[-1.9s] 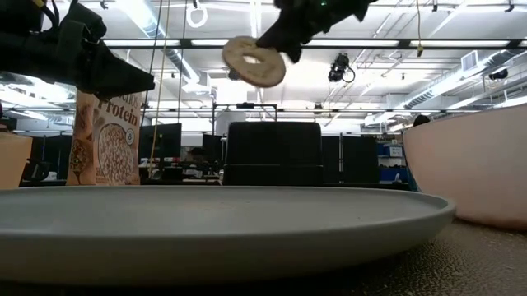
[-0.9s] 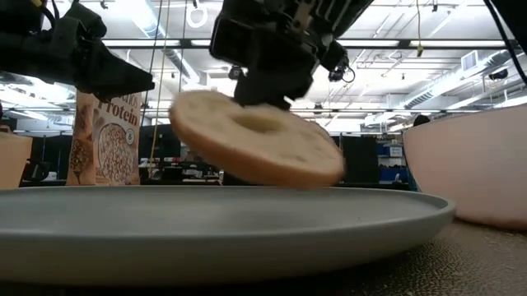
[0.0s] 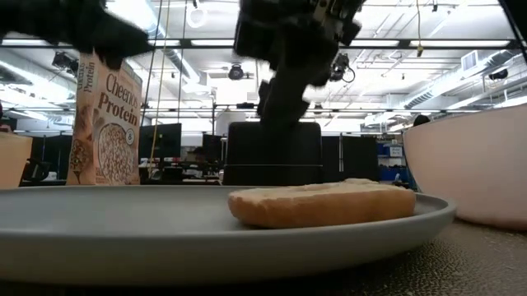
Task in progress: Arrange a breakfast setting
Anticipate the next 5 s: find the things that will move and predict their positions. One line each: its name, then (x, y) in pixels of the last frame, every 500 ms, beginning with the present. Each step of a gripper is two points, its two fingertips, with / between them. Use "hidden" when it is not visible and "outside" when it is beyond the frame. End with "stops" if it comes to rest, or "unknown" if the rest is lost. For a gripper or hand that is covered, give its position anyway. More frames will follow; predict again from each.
red and yellow apple: hidden hidden hidden hidden hidden hidden hidden hidden hidden (2, 15) (71, 50)
robot's left gripper: (155, 49)/(148, 38) (13, 62)/outside outside outside outside outside outside outside outside outside outside
robot's right gripper: (270, 87)/(262, 113) (273, 52)/(272, 63) (276, 48)/(279, 54) (272, 35)/(275, 42) (273, 33)/(275, 40) (276, 31)/(278, 39) (277, 28)/(278, 36) (277, 28)/(278, 36) (276, 27)/(278, 36) (276, 26)/(277, 35) (309, 31)/(309, 39)

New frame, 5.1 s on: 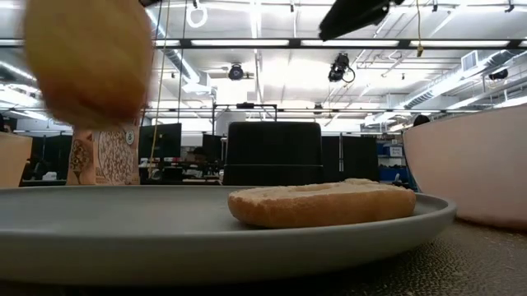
red and yellow apple: (89, 59) (108, 125) (114, 151) stops
robot's left gripper: (89, 5)/(86, 3) (116, 89)/(114, 88) (124, 94)/(114, 89) (137, 97)/(104, 80) (201, 36)/(172, 23) (179, 38)/(158, 27) (166, 90)/(147, 85) (159, 96)/(138, 90) (157, 101)/(137, 95) (155, 106)/(134, 101) (155, 107)/(134, 102)
robot's right gripper: (317, 26)/(317, 34) (344, 11)/(344, 22) outside/(352, 12) (356, 2)/(355, 16) (360, 19)/(360, 27) (363, 78)/(368, 75) (378, 108)/(385, 103) (390, 92)/(398, 90) (398, 105)/(406, 100) (407, 112)/(413, 107) (408, 119)/(413, 115)

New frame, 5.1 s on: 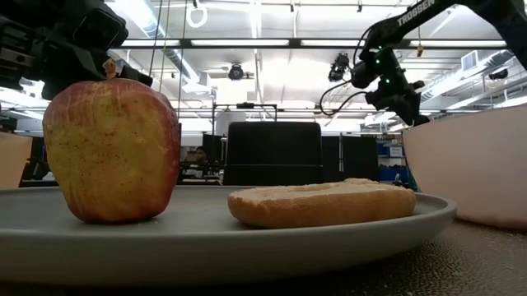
metal utensil: hidden hidden hidden hidden hidden hidden hidden hidden hidden (414, 139) (410, 126)
robot's left gripper: (155, 107)/(134, 102) (152, 113)/(131, 108) (151, 115)/(130, 109) stops
robot's right gripper: (408, 119)/(414, 115) (407, 117)/(412, 113) (408, 118)/(412, 114) (406, 114)/(409, 109) (405, 114)/(409, 110) (420, 120)/(422, 115) (420, 119)/(421, 116) (413, 120)/(413, 118) (411, 118)/(411, 117) (413, 102)/(413, 101) (412, 91)/(413, 91)

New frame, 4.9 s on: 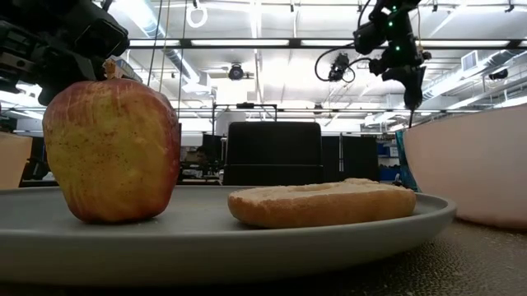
metal utensil: (410, 127) (408, 119) (409, 110) (408, 105) (395, 95) (369, 83) (335, 77) (371, 103) (407, 130) (440, 157) (457, 188)
robot's left gripper: (150, 118)/(131, 112) (150, 118)/(131, 112) (150, 118)/(130, 112) (149, 120)/(130, 114) (149, 121)/(130, 114) (148, 122)/(129, 115) (140, 118)/(117, 106) stops
robot's right gripper: (412, 93)/(413, 92) (413, 83)/(414, 83) (414, 77)/(415, 77) (416, 67)/(416, 66) (418, 58)/(418, 57) (390, 45)/(390, 45) (356, 46)/(356, 47) (335, 81)/(334, 83) (338, 94)/(337, 96) (354, 101)/(352, 103) (360, 111)/(355, 118)

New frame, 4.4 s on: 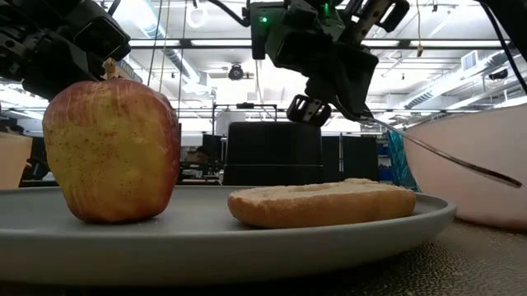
metal utensil: (436, 150) (453, 182) (470, 214) (487, 245) stops
robot's left gripper: (141, 117)/(119, 104) (141, 117)/(119, 104) (142, 111)/(120, 100) (144, 86)/(127, 77) (128, 82)/(113, 75) (122, 64)/(108, 57) (128, 60)/(120, 55) (121, 56)/(113, 49) stops
robot's right gripper: (351, 100)/(349, 102) (360, 112)/(356, 117) (363, 124)/(356, 132) (343, 96)/(338, 102) (357, 85)/(355, 88) (396, 65)/(395, 68) (412, 51)/(411, 53) (412, 74)/(411, 75) stops

